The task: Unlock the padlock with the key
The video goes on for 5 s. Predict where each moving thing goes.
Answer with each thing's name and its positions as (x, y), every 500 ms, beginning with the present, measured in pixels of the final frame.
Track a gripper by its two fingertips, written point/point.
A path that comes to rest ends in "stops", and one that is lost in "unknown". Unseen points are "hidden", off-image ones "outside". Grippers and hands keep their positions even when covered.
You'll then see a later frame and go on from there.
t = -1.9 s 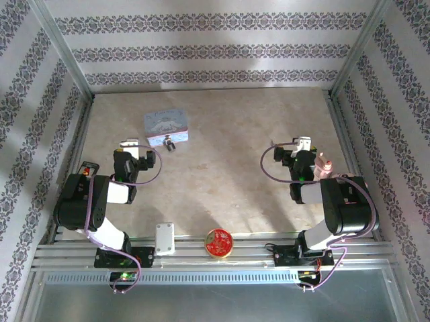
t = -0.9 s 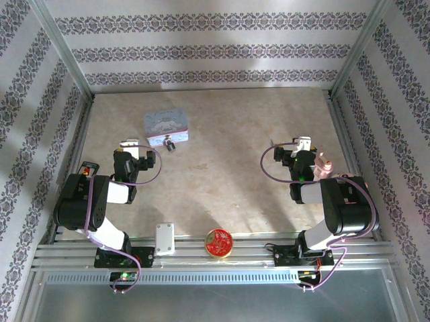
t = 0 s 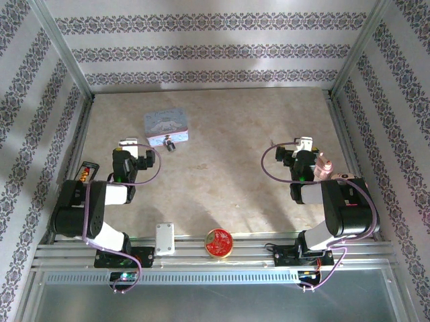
robot's left gripper: (126, 148)/(149, 148) (115, 135)/(139, 131) (115, 136)/(137, 127) (115, 136)/(136, 127) (116, 138)/(137, 129) (117, 138)/(138, 129) (119, 140)/(139, 130) (120, 141)/(141, 131) (120, 141)/(140, 131) (121, 141)/(141, 131) (135, 135)/(151, 126)
robot's right gripper: (284, 144)/(307, 147) (283, 143)/(307, 146) (292, 132)/(317, 139) (278, 142)/(291, 145) (272, 142)/(283, 145) (272, 142)/(283, 144) (270, 144)/(280, 146) (271, 143)/(277, 145) (273, 146)/(275, 146) (275, 142)/(275, 142) (250, 127)/(250, 127)

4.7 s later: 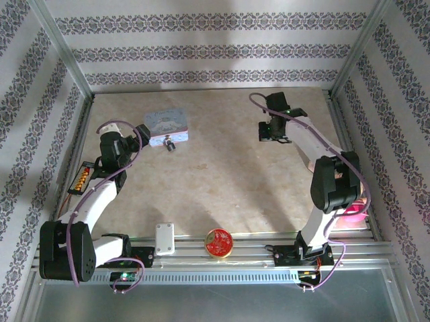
small silver key: hidden hidden (225, 119) (225, 119) (224, 119) (224, 119) (222, 120) (217, 133) (209, 146) (209, 148) (214, 145)
robot's left gripper: (124, 138)/(143, 128) (146, 131)/(162, 126) (193, 133)/(207, 143) (212, 121)/(221, 133) (219, 120)/(223, 127) (222, 122)/(224, 124) (222, 123)/(222, 123) (216, 136)/(216, 136) (208, 154)/(208, 154) stops
robot's right gripper: (267, 136)/(267, 136) (243, 123)/(243, 123) (228, 117)/(228, 117) (225, 118)/(225, 118) (224, 117)/(224, 117) (224, 117)/(224, 117) (224, 117)/(224, 117) (228, 120)/(233, 119) (215, 144)/(219, 141) (211, 149)/(213, 146) (212, 148)/(212, 148)

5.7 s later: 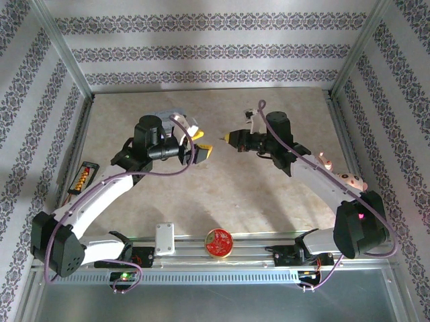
small silver key: (223, 139) (224, 120) (221, 117) (219, 118) (217, 119) (216, 119) (216, 119) (216, 121) (217, 126) (215, 130) (216, 131)
robot's left gripper: (203, 135)/(211, 148) (209, 122)/(216, 122) (214, 116)/(217, 116) (215, 115)/(216, 115) (214, 114)/(215, 113) (213, 111)/(213, 111) (214, 111)/(214, 111) (215, 115)/(215, 115) (218, 121)/(218, 121) (218, 126)/(218, 126) (217, 126)/(217, 126)
robot's right gripper: (226, 137)/(226, 137) (229, 118)/(229, 118) (225, 115)/(225, 115) (222, 116)/(222, 116) (220, 117)/(220, 117) (220, 117)/(220, 117) (219, 117)/(219, 117) (221, 119)/(222, 120) (227, 128)/(229, 126) (214, 136)/(216, 134) (215, 135)/(215, 135)

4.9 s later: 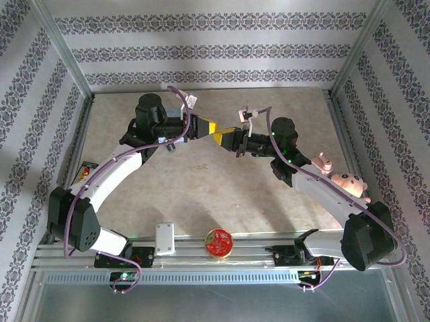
small silver key: (214, 131) (222, 130) (228, 135) (232, 140) (232, 142) (232, 142) (231, 141) (234, 148) (232, 165) (223, 175) (215, 174)
light blue tin box: (166, 127) (166, 127) (166, 127) (166, 127) (166, 127) (166, 126) (165, 125) (169, 126) (179, 135) (189, 142) (192, 143)
robot's left gripper: (217, 126)/(217, 126) (195, 110)/(209, 115) (162, 134)/(185, 129) (164, 150)/(183, 146) (164, 146)/(178, 142) (164, 142)/(176, 140) (166, 142)/(173, 140) (172, 142)/(177, 140) (189, 154)/(195, 152) (201, 161)/(206, 158) (202, 162)/(207, 159)
robot's right gripper: (215, 136)/(215, 135) (221, 133)/(221, 133) (231, 141)/(231, 141) (234, 145)/(234, 145) (234, 146)/(234, 146) (232, 145)/(232, 145) (233, 145)/(233, 145) (235, 149)/(235, 149) (235, 168)/(235, 168) (222, 179)/(222, 179) (213, 173)/(213, 173)

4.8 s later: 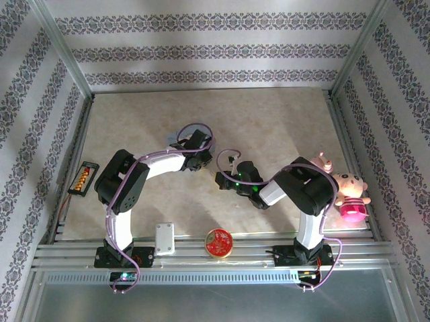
small silver key: (216, 174) (214, 173) (212, 173) (212, 171) (213, 169) (213, 166) (214, 164) (211, 165) (211, 166) (213, 164) (214, 162)
robot's right gripper: (215, 175)/(215, 175) (212, 172)/(212, 172) (212, 172)/(212, 172) (214, 170)/(215, 170) (213, 170)/(213, 170) (215, 166)/(215, 166) (214, 165)/(215, 165) (213, 167)/(213, 167) (213, 169)/(213, 169) (214, 168)/(214, 168) (215, 166)/(215, 166)

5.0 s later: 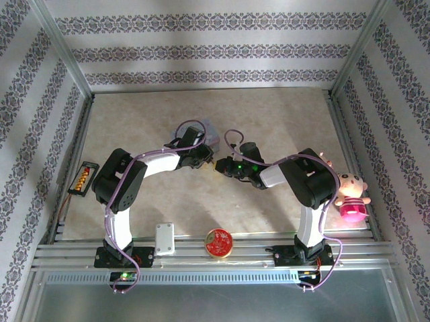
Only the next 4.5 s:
small silver key: (214, 162) (217, 166) (219, 166) (223, 167) (217, 166) stops
robot's right gripper: (215, 166)/(215, 166) (218, 168)/(219, 168) (220, 169)/(220, 169) (228, 171)/(228, 171) (218, 169)/(218, 169) (217, 169)/(217, 169) (219, 173)/(219, 173) (218, 171)/(218, 171) stops

